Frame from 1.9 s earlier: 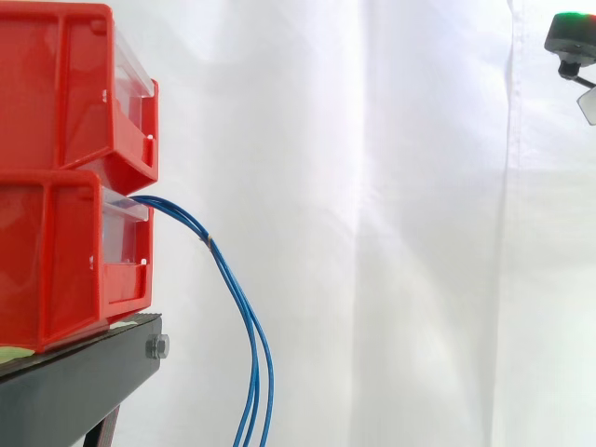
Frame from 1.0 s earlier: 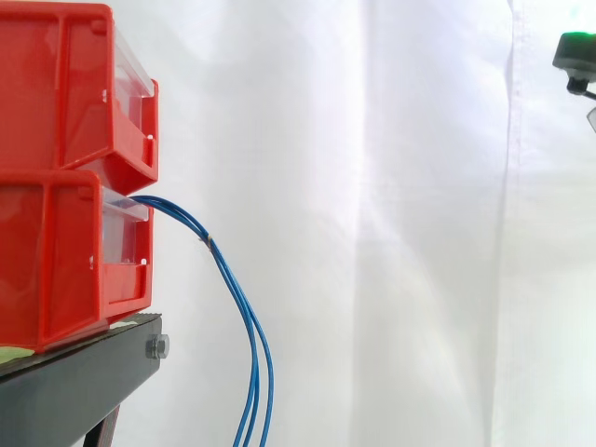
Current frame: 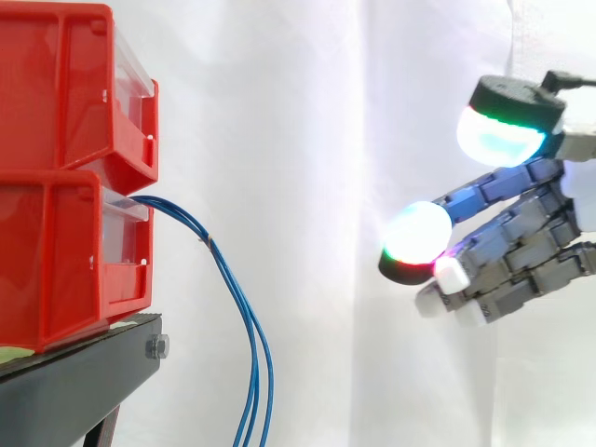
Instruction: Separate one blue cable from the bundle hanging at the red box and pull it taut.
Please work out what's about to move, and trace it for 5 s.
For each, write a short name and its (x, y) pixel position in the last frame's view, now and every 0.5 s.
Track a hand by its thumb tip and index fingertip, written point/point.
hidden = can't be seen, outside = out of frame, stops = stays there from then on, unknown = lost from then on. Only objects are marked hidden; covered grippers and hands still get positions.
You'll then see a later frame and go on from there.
blue cable with bent tip: (253, 315) (253, 315) (253, 315) (253, 315) (251, 315) (250, 313) (276, 302) (284, 295) (297, 273) (333, 261) (347, 250)
blue cable with tape mark: (248, 321) (248, 321) (248, 321) (248, 321) (243, 321) (231, 316) (252, 304) (260, 297) (275, 277) (314, 269) (332, 260)
plain blue cable: (249, 317) (249, 317) (249, 317) (249, 317) (245, 317) (249, 315) (277, 306) (284, 301) (288, 278) (330, 266) (347, 256)
five-fingered robot hand: (475, 138)/(399, 237) (396, 174)/(323, 263) (317, 210)/(248, 289) (253, 228)/(183, 306) (252, 200)/(166, 294) (248, 190)/(161, 283) (244, 189)/(178, 257) (240, 200)/(185, 245) (246, 185)/(195, 219) (289, 174)/(231, 225) (292, 175)/(251, 220)

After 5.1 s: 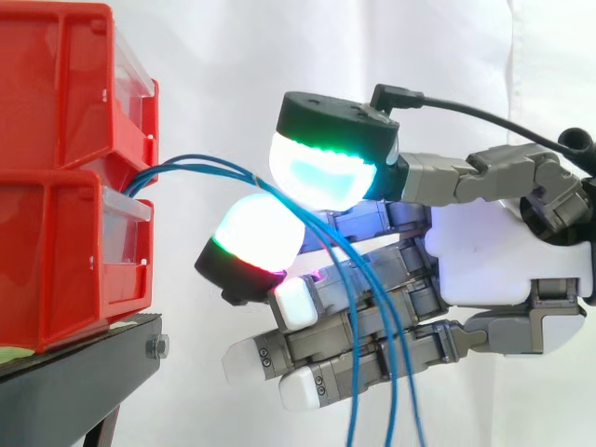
blue cable with bent tip: (348, 248) (353, 231) (359, 218) (356, 210) (356, 209) (354, 212) (357, 209) (355, 208) (354, 206) (351, 205) (347, 203)
blue cable with tape mark: (334, 258) (336, 250) (335, 241) (348, 231) (351, 233) (347, 236) (343, 238) (353, 234) (365, 226) (366, 224) (230, 292)
plain blue cable: (348, 253) (348, 243) (359, 225) (359, 217) (359, 219) (358, 224) (363, 220) stops
five-fingered robot hand: (291, 176)/(253, 218) (292, 178)/(263, 205) (300, 169)/(269, 194) (299, 141)/(275, 194) (298, 161)/(279, 196) (304, 174)/(282, 199) (320, 198)/(284, 194) (314, 170)/(289, 198) (312, 165)/(298, 202) (319, 173)/(306, 205) (343, 206)/(310, 210)

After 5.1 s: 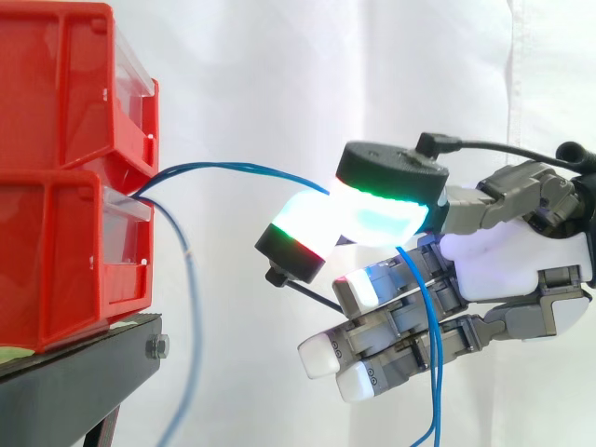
blue cable with bent tip: (346, 203) (338, 208) (338, 214) (344, 208) (345, 199) (342, 194) (342, 190) (343, 187) (346, 178) (345, 181) (348, 187)
blue cable with tape mark: (197, 309) (203, 309) (202, 309) (199, 309) (202, 309) (208, 309) (210, 309) (212, 309) stops
plain blue cable: (361, 215) (353, 219) (352, 223) (358, 216) (363, 209) (366, 207) (366, 203) (364, 198) (270, 266) (250, 292) (264, 292)
five-fingered robot hand: (348, 214)/(310, 210) (333, 189)/(311, 222) (328, 187)/(316, 228) (335, 185)/(323, 222) (346, 186)/(329, 216) (357, 195)/(334, 213) (358, 190)/(338, 210) (356, 180)/(341, 207) (372, 190)/(350, 202) (368, 173)/(356, 208) (360, 181)/(364, 212)

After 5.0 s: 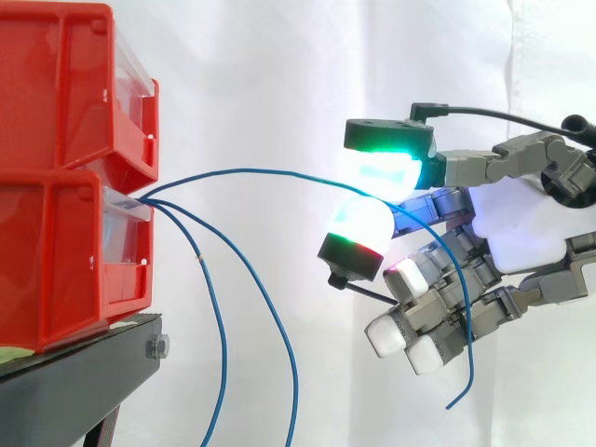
blue cable with bent tip: (348, 187) (351, 193) (355, 200) (356, 206) (359, 209) (364, 210) (366, 214) (368, 217) (370, 218) (369, 211) (362, 196)
five-fingered robot hand: (360, 181)/(364, 212) (363, 185)/(368, 217) (370, 193)/(372, 225) (372, 199)/(374, 230) (373, 201)/(375, 232) (373, 200)/(375, 232) (375, 203)/(378, 234) (377, 206)/(381, 236) (378, 207)/(382, 236) (375, 200)/(380, 230) (368, 184)/(372, 214)

